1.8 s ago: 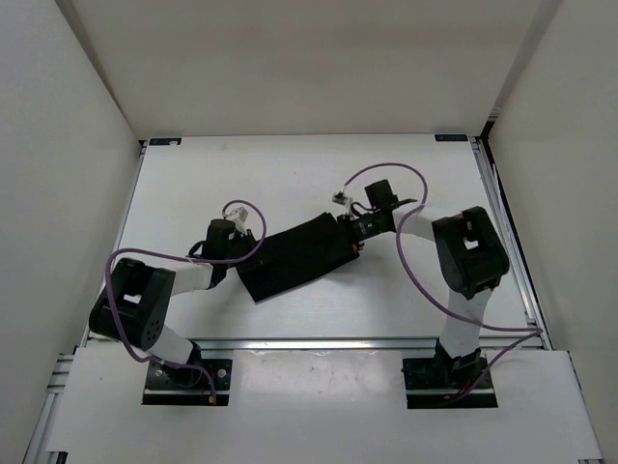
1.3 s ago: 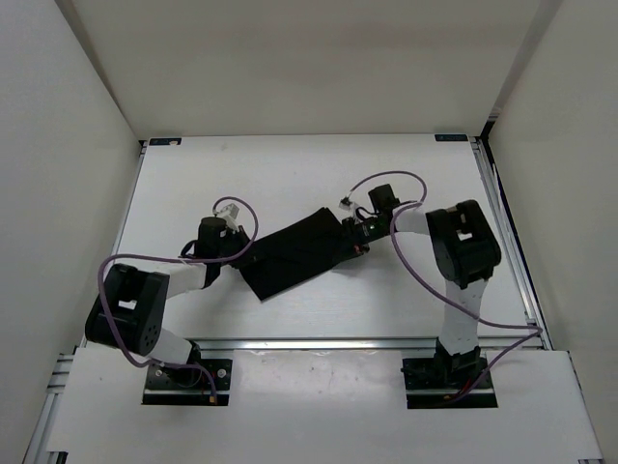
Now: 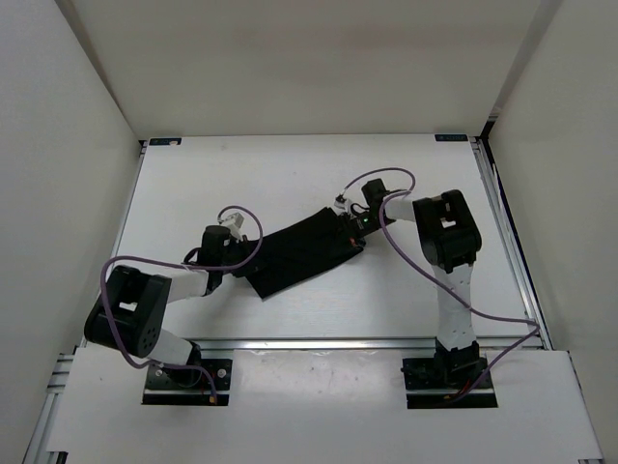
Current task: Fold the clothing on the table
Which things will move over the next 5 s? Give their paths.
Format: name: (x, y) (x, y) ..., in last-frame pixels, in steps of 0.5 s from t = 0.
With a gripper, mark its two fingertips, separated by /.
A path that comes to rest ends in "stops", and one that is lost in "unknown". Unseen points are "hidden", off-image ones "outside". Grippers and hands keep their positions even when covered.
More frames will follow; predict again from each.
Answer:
black skirt: (301, 251) (301, 250) (302, 251) (304, 252) (306, 252) (312, 244) (316, 248) (311, 251) (309, 251) (312, 256) (315, 264)
robot's left gripper: (264, 264)/(264, 264) (245, 252)/(245, 252) (254, 233)/(254, 233) (263, 246)/(263, 246) (266, 250)/(266, 250) (276, 259)/(276, 259) (299, 285)/(299, 285) (281, 246)/(281, 246) (279, 268)/(279, 268) (286, 274)/(286, 274) (306, 297)/(306, 297)
robot's right gripper: (330, 258)/(330, 258) (335, 257)/(335, 257) (335, 259)/(335, 259) (341, 261)/(341, 261) (351, 249)/(351, 249) (350, 224)/(350, 224) (342, 215)/(342, 215) (321, 254)/(321, 254) (313, 286)/(313, 286) (319, 286)/(319, 286) (355, 293)/(363, 285)

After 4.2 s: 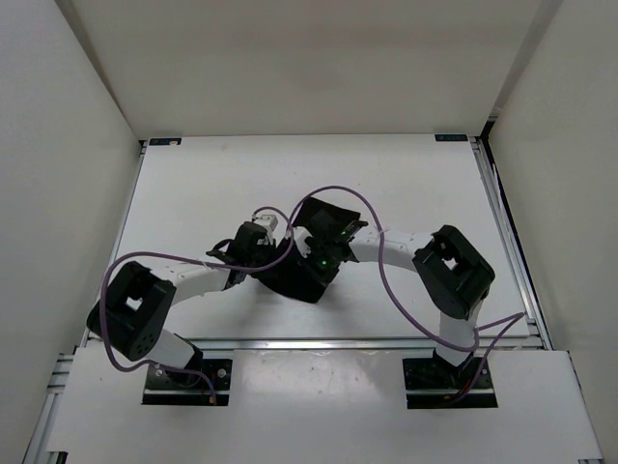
black skirt: (309, 251) (314, 260) (315, 265) stops
robot's left gripper: (279, 270)/(279, 270) (299, 287)/(299, 287) (285, 264)/(298, 266) (270, 305)/(290, 303) (281, 301)/(303, 298) (291, 303)/(306, 301) (293, 306)/(304, 305) (292, 307)/(304, 305) (297, 308)/(298, 308) (297, 300)/(297, 300) (292, 298)/(292, 298)
robot's right gripper: (315, 286)/(315, 286) (339, 288)/(339, 288) (354, 283)/(369, 267) (355, 309)/(368, 300) (353, 311)/(366, 304) (350, 304)/(362, 299) (351, 300)/(353, 300) (349, 301)/(361, 296) (351, 303)/(353, 302) (350, 292)/(350, 292) (347, 294)/(347, 294)

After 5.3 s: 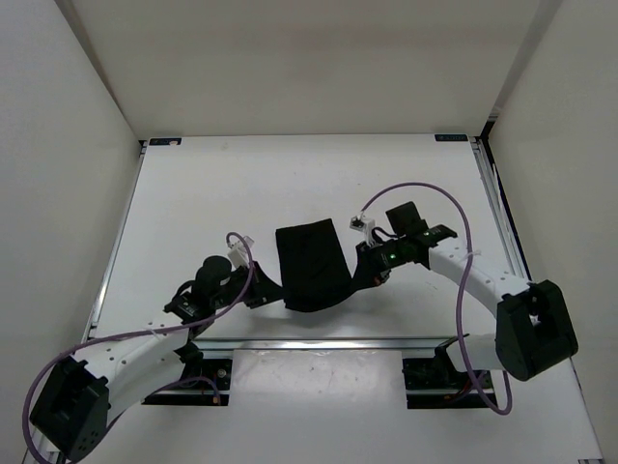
black skirt: (313, 267) (309, 248) (304, 244) (300, 257) (296, 276) (293, 275) (292, 272) (293, 267) (297, 285) (296, 281) (287, 273)
robot's left gripper: (289, 292)/(289, 292) (298, 260)/(298, 260) (293, 250)/(293, 250) (282, 290)/(282, 290) (266, 290)/(266, 290) (262, 284)/(262, 284) (262, 276)/(262, 276) (269, 272)/(269, 272) (271, 314)/(271, 314) (271, 300)/(271, 300) (265, 285)/(265, 285)
robot's right gripper: (349, 288)/(349, 288) (341, 253)/(341, 253) (342, 238)/(342, 238) (350, 293)/(350, 293) (340, 284)/(340, 284) (331, 269)/(331, 269) (330, 259)/(330, 259) (338, 263)/(338, 263) (349, 310)/(349, 310) (348, 290)/(348, 290) (336, 270)/(336, 270)

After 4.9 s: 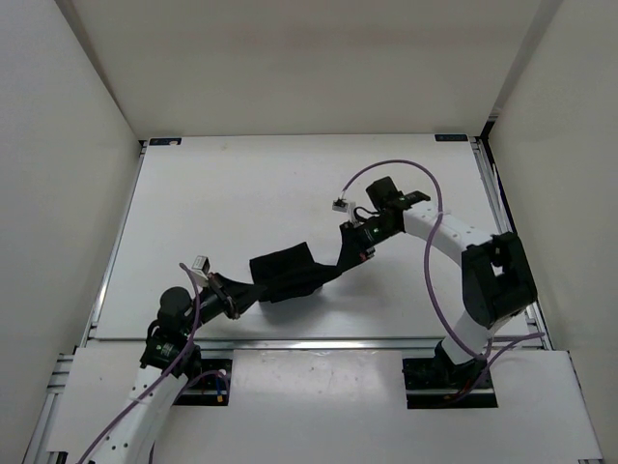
robot's left gripper: (265, 286)/(265, 286) (259, 277)/(259, 277) (250, 276)/(246, 258) (255, 303)/(264, 287) (235, 299)/(247, 283) (238, 302)/(249, 285) (239, 302)/(250, 286) (240, 306)/(252, 289) (236, 252)/(261, 250) (224, 246)/(253, 252) (234, 253)/(261, 259)
robot's right gripper: (337, 272)/(337, 272) (326, 260)/(326, 260) (317, 230)/(326, 229) (318, 285)/(318, 285) (298, 285)/(298, 285) (282, 269)/(282, 269) (249, 212)/(249, 212) (285, 255)/(287, 250) (295, 237)/(298, 227) (368, 218)/(376, 211) (379, 225)/(387, 219)

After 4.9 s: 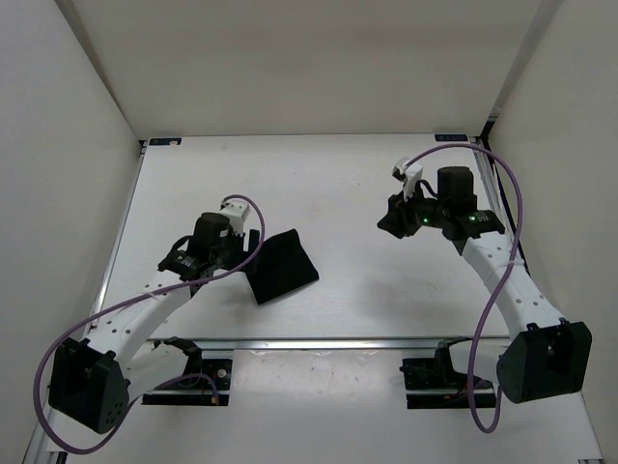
robot's left gripper: (233, 252)/(259, 258) (246, 253)/(267, 259) (253, 253)/(267, 257) (258, 252)/(258, 252) (242, 251)/(249, 252) (257, 234)/(257, 234) (262, 260)/(262, 260) (281, 237)/(281, 237) (309, 248)/(309, 248) (312, 238)/(312, 238) (316, 273)/(316, 273)
robot's right gripper: (378, 223)/(386, 217) (386, 226)/(394, 220) (391, 225)/(398, 219) (391, 225)/(398, 220) (390, 228)/(397, 222) (389, 233)/(396, 228) (389, 236)/(396, 230) (394, 235)/(401, 229) (394, 239)/(402, 233) (396, 239)/(404, 234) (393, 243)/(401, 238)

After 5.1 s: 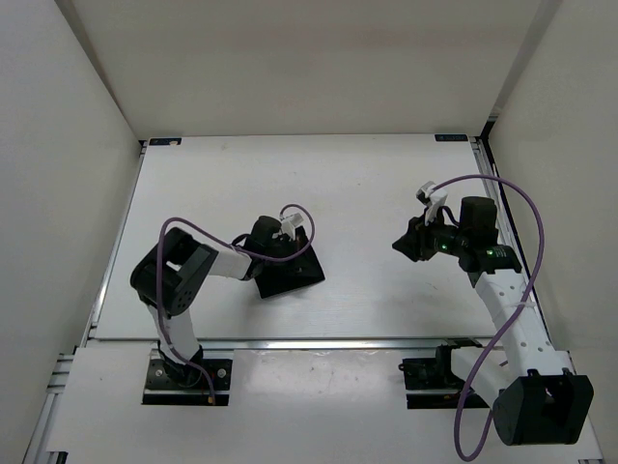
robot's left gripper: (318, 273)/(318, 273) (300, 252)/(300, 252) (291, 290)/(291, 290) (304, 249)/(304, 249) (304, 277)/(304, 277) (270, 228)/(270, 228) (265, 250)/(265, 250) (262, 238)/(262, 238) (311, 237)/(311, 237) (309, 238)/(309, 238) (295, 233)/(295, 233)

